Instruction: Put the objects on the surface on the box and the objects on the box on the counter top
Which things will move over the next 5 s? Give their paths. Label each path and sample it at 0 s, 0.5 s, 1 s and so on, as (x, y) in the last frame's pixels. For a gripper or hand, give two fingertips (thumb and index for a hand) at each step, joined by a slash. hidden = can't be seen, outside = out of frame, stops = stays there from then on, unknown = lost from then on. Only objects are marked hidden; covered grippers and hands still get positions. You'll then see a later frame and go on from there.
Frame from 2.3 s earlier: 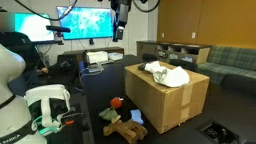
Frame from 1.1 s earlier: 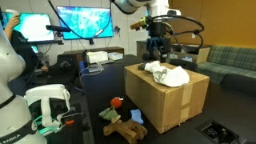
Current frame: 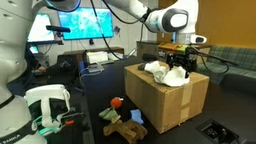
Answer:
large white cloth: (172, 77) (172, 78) (171, 78) (171, 76) (180, 78) (184, 108) (173, 133) hidden hidden hidden hidden
gripper: (187, 78)/(172, 73) (185, 83)/(171, 77) (180, 81)/(173, 78) (176, 78)/(174, 77) (188, 76)/(185, 75) (192, 113)/(189, 111) outside outside outside/(163, 131) (150, 137)/(143, 122) (132, 137)/(128, 124)

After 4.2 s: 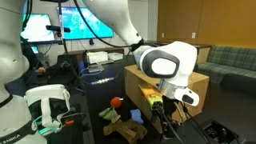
brown plush animal: (126, 130) (126, 130) (126, 130) (126, 130) (125, 131) (124, 131) (122, 122) (127, 98) (147, 80) (166, 70) (171, 74)
hand on the left: outside outside outside outside outside outside outside outside (16, 20)/(21, 21) (29, 21)/(33, 23) outside
gripper: (163, 142)/(154, 125) (141, 137)/(136, 122) (130, 136)/(127, 123) (129, 138)/(127, 125) (127, 142)/(126, 129) (126, 141)/(125, 133) (121, 129)/(121, 129) (130, 105)/(130, 105) (152, 83)/(152, 83) (170, 74)/(170, 74) (174, 78)/(174, 78)

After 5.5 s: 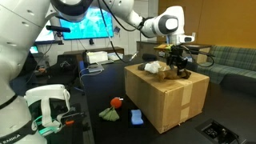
crumpled white plastic bag: (155, 67) (155, 67) (155, 67) (154, 67) (154, 67) (153, 67) (151, 62) (149, 56) (140, 62) (129, 86) (122, 105)
gripper: (180, 75)/(174, 73) (181, 62)/(170, 60) (169, 61)/(160, 60) (165, 68)/(156, 66) (164, 73)/(155, 71) (160, 72)/(156, 71) (155, 69)/(154, 68) (154, 60)/(153, 60) (146, 67)/(145, 67) (134, 92)/(134, 91) (128, 111)/(127, 110)

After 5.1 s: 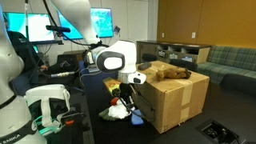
crumpled white plastic bag: (120, 110) (128, 124) (132, 132) stops
hand on the left: outside outside outside (22, 49)/(25, 50) (25, 49)/(29, 51) (26, 50)/(29, 52) (27, 52)/(29, 54) outside outside outside outside
gripper: (127, 113)/(127, 112) (130, 117)/(126, 111) (131, 113)/(124, 104) (125, 107)/(117, 100) (125, 105)/(116, 99) (128, 107)/(119, 101) (133, 112)/(124, 106) (136, 115)/(127, 110) (138, 116)/(130, 110) (136, 116)/(133, 113) (132, 113)/(131, 113)

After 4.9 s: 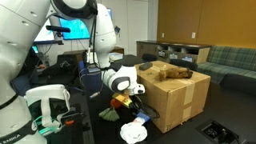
crumpled white plastic bag: (134, 132) (134, 132) (134, 132) (134, 132) (134, 132) (134, 132) (133, 132) (132, 134) (130, 137) (127, 140) (126, 141)
blue sponge: (141, 116) (141, 116) (141, 116) (141, 116) (141, 116) (141, 116) (141, 116) (137, 117) (129, 120) (125, 122) (124, 122)
gripper: (132, 114)/(132, 114) (129, 110)/(129, 110) (133, 107)/(132, 106) (135, 111)/(131, 105) (140, 114)/(134, 106) (142, 119)/(136, 110) (143, 120)/(137, 111) (140, 122)/(133, 113) (130, 127)/(124, 117) (122, 130)/(117, 120) (126, 120)/(120, 112)

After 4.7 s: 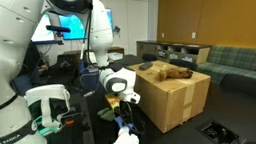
crumpled white plastic bag: (126, 141) (126, 141) (126, 141) (126, 141) (126, 141) (126, 141) (126, 141) (126, 141) (126, 141) (131, 142) (139, 142)
hand on the left: outside outside outside outside (18, 53)/(20, 56) (19, 53)/(22, 56) (19, 55)/(23, 58) (22, 57)/(26, 60) (21, 60)/(24, 63) outside outside
hand on the right: (46, 66)/(48, 69) (47, 66)/(49, 69) (52, 65)/(54, 69) (54, 64)/(55, 68) (53, 63)/(55, 67) (52, 62)/(54, 66) (51, 63)/(53, 67) (50, 63)/(52, 67) stops
gripper: (124, 126)/(118, 117) (126, 117)/(121, 109) (125, 117)/(124, 108) (117, 114)/(121, 106) (106, 116)/(113, 108) (105, 116)/(112, 108) (106, 116)/(114, 108) (110, 119)/(117, 110) (113, 122)/(120, 113) (129, 129)/(135, 120) (143, 134)/(148, 124)

